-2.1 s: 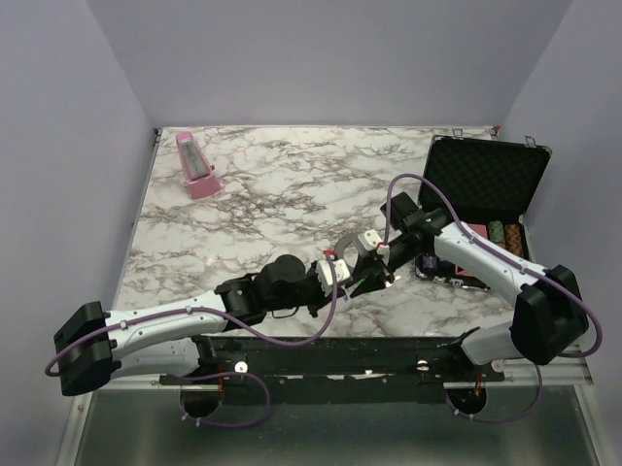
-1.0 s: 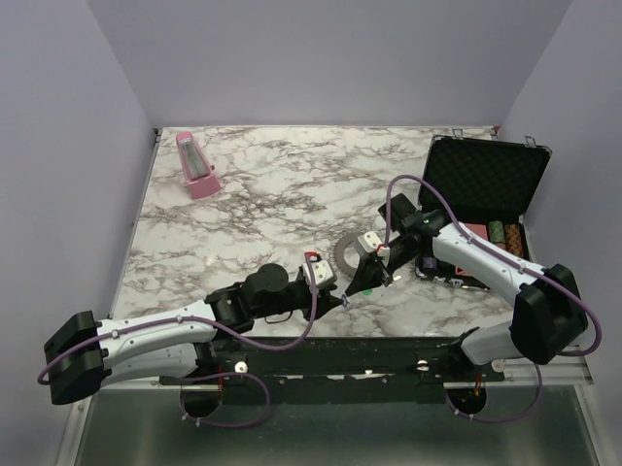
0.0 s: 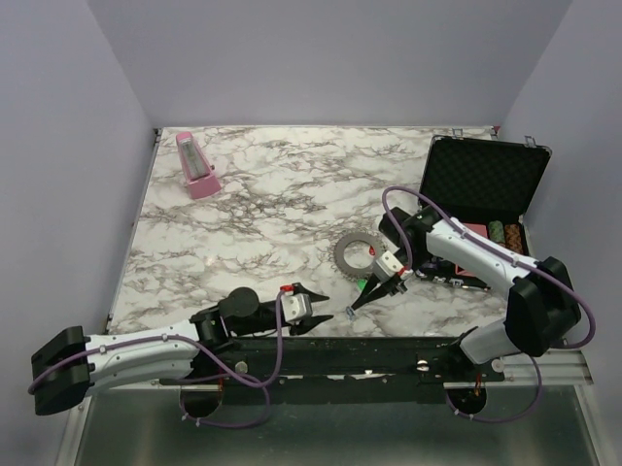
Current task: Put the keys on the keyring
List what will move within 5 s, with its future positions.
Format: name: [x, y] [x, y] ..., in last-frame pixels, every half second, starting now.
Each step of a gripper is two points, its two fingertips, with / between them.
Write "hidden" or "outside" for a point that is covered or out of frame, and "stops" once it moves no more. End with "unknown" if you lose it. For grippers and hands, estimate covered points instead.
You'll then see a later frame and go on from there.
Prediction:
blue-tagged key: [350, 313] [346, 311] [347, 306] [343, 300] [344, 300] [345, 300] [345, 301] [342, 302] stops
robot's left gripper: [330, 299]/[334, 316] [342, 302]/[344, 310] [343, 300]/[344, 304] [341, 297]/[342, 300] [343, 299]/[344, 302] [344, 298]/[345, 300] [347, 296]/[347, 296] [342, 295]/[342, 295] stops
robot's right gripper: [353, 308]/[353, 308] [348, 305]/[348, 305] [346, 296]/[346, 296] [346, 294]/[346, 294] [346, 292]/[346, 292] [346, 293]/[346, 293] [347, 292]/[347, 292] [349, 294]/[346, 289] [348, 292]/[344, 285] [346, 295]/[340, 286] [340, 295]/[339, 292]

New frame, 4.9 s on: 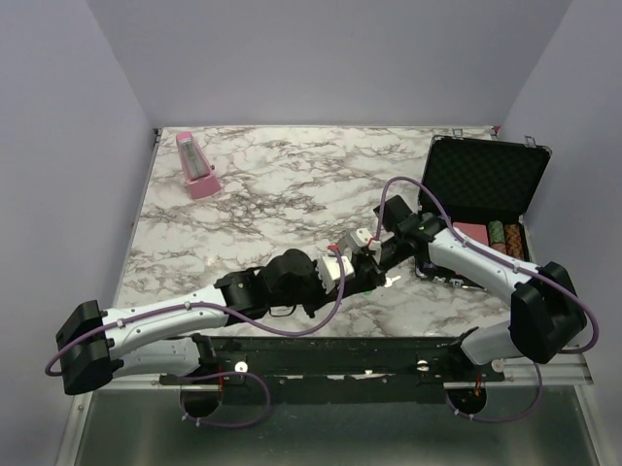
robot's left gripper: [339, 297]/[339, 297] [339, 295]/[339, 295] [318, 278]/[333, 302] [322, 275]/[331, 290] [336, 283]/[338, 287] [338, 285]/[338, 285] [338, 283]/[338, 283] [335, 294]/[335, 294] [337, 294]/[337, 294] stops
robot's right gripper: [340, 295]/[339, 292] [339, 292]/[339, 292] [339, 291]/[339, 291] [339, 282]/[339, 282] [338, 279]/[338, 279] [338, 279]/[338, 279] [342, 285]/[338, 277] [345, 288]/[340, 278] [343, 289]/[339, 281] [340, 290]/[338, 287] [338, 288]/[337, 286]

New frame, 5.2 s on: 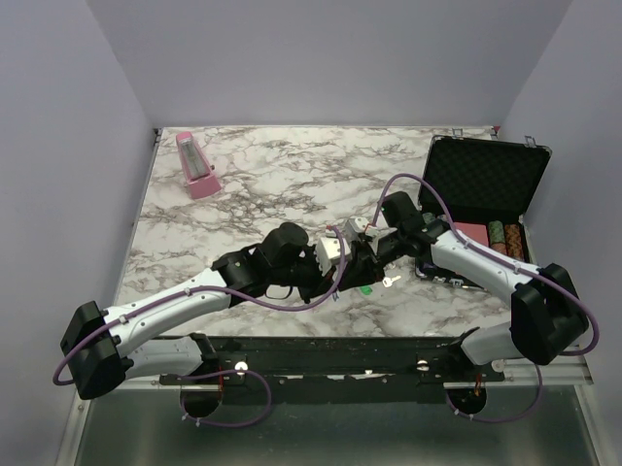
blue-tagged key: [335, 295] [335, 295] [343, 301] [346, 308] [348, 307] [351, 309] [358, 314] stops
robot's left gripper: [338, 290]/[338, 290] [332, 281]/[336, 288] [308, 279]/[321, 303] [331, 290]/[338, 310] [345, 300]/[347, 307] [340, 304]/[343, 314] [332, 307]/[334, 317] [345, 307]/[347, 315] [355, 305]/[357, 313] stops
robot's right gripper: [338, 288]/[337, 286] [337, 286]/[337, 286] [345, 293]/[345, 293] [350, 301]/[350, 301] [350, 300]/[350, 300] [355, 304]/[355, 304] [362, 310]/[362, 310] stops

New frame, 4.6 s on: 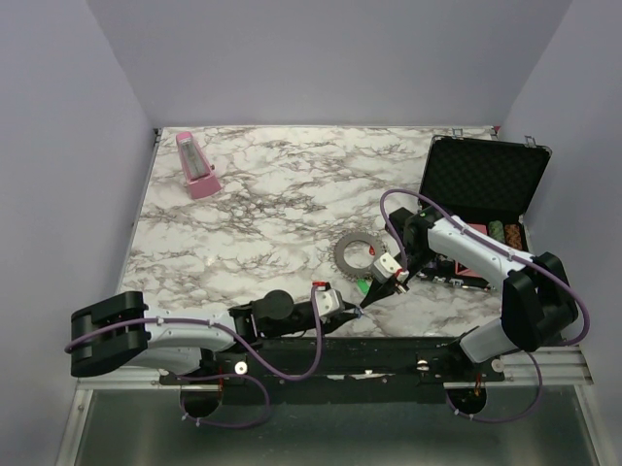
robot's left gripper: [357, 308]/[359, 314] [358, 307]/[360, 311] [358, 306]/[360, 310] [358, 305]/[360, 309] [357, 309]/[358, 311] [356, 307]/[357, 309] [356, 306]/[357, 308] [358, 305]/[358, 305] [350, 303]/[350, 303] stops
robot's right gripper: [361, 307]/[361, 307] [361, 306]/[361, 306] [361, 306]/[361, 306] [361, 306]/[361, 306] [360, 304]/[360, 304] [360, 304]/[360, 304] [359, 303]/[359, 303] [359, 302]/[359, 302] [359, 301]/[354, 295] stops

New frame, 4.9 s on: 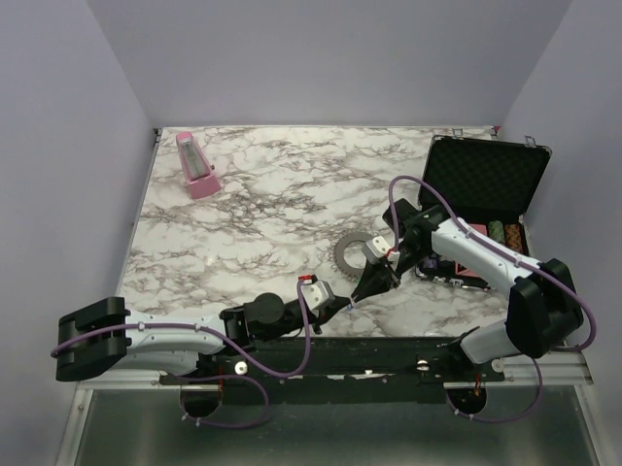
blue-tagged key: [351, 306] [350, 305] [354, 303] [380, 300] [405, 306] [398, 306] stops
robot's left gripper: [351, 300]/[351, 300] [350, 300]/[350, 300] [339, 290]/[349, 306] [291, 279]/[310, 304] [289, 292]/[311, 314] [290, 290]/[311, 312] [290, 290]/[311, 312] [290, 290]/[311, 312] [288, 273]/[314, 287] [285, 280]/[309, 286] [278, 288]/[300, 292]
robot's right gripper: [354, 300]/[352, 297] [352, 299]/[351, 299] [352, 297]/[352, 297] [388, 294]/[388, 294] [405, 301]/[405, 301] [387, 300]/[387, 300] [386, 301]/[386, 301] [386, 303]/[386, 297] [367, 271]/[367, 262] [357, 274]/[354, 260] [340, 248]/[338, 243]

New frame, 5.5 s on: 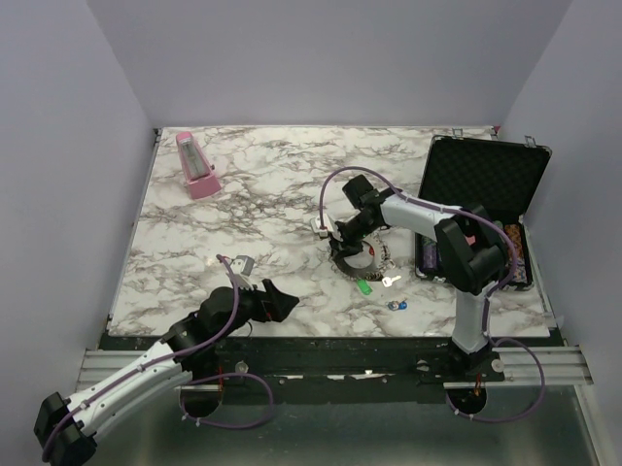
large metal keyring disc with keys: [359, 255] [359, 255] [359, 255] [359, 255] [358, 255] [358, 255] [357, 254] [356, 254] [345, 254] [308, 258] [324, 263]
robot's left gripper: [275, 295]/[297, 298] [275, 295]/[297, 298] [275, 295]/[297, 298] [275, 295]/[297, 298] [275, 295]/[297, 298] [275, 296]/[298, 298] [276, 295]/[298, 298] [276, 294]/[299, 297] [285, 271]/[305, 288] [280, 249]/[303, 275] [296, 252]/[312, 277]
robot's right gripper: [334, 259]/[333, 256] [335, 259]/[333, 253] [334, 256]/[332, 252] [334, 257]/[332, 251] [333, 254]/[331, 250] [332, 251]/[330, 247] [332, 255]/[330, 248] [329, 252]/[329, 252] [323, 242]/[323, 242] [317, 243]/[317, 243] [317, 248]/[317, 248]

